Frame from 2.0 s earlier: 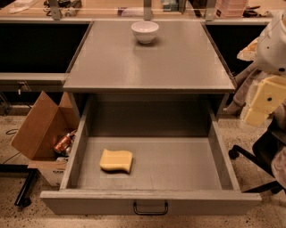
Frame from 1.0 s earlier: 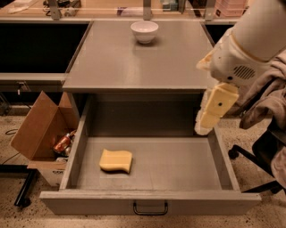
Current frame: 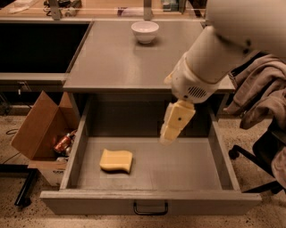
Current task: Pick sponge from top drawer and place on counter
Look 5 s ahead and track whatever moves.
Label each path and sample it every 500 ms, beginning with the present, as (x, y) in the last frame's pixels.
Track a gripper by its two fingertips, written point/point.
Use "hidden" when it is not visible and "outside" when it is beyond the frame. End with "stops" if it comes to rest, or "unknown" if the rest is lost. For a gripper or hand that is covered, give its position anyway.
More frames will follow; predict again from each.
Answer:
yellow sponge: (116, 161) (116, 161) (116, 161) (116, 161) (116, 161) (116, 161) (116, 161) (116, 161) (117, 161) (115, 158) (116, 151)
robot gripper with yellow fingers: (165, 142)/(164, 81) (158, 157)/(154, 101) (150, 171)/(144, 121) (146, 174)/(139, 126) (134, 176)/(125, 130) (122, 179)/(111, 135) (121, 180)/(112, 140) (122, 171)/(117, 149) (121, 165)/(118, 153) (118, 162)/(116, 150) (120, 156)/(118, 144)

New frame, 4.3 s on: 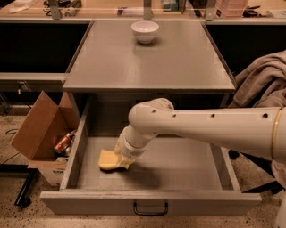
yellow sponge: (114, 160) (116, 154) (117, 147) (120, 138) (121, 134) (117, 115) (114, 95) (112, 78) (108, 69) (103, 64) (105, 67)
robot gripper with yellow fingers: (118, 164)/(116, 152) (119, 158)/(117, 146) (121, 152)/(119, 139) (124, 144)/(122, 130) (126, 140)/(123, 126) (123, 120)/(119, 106) (119, 100)/(117, 87) (116, 83)/(115, 72) (112, 73)/(111, 63) (107, 69)/(106, 59) (107, 71)/(104, 53)

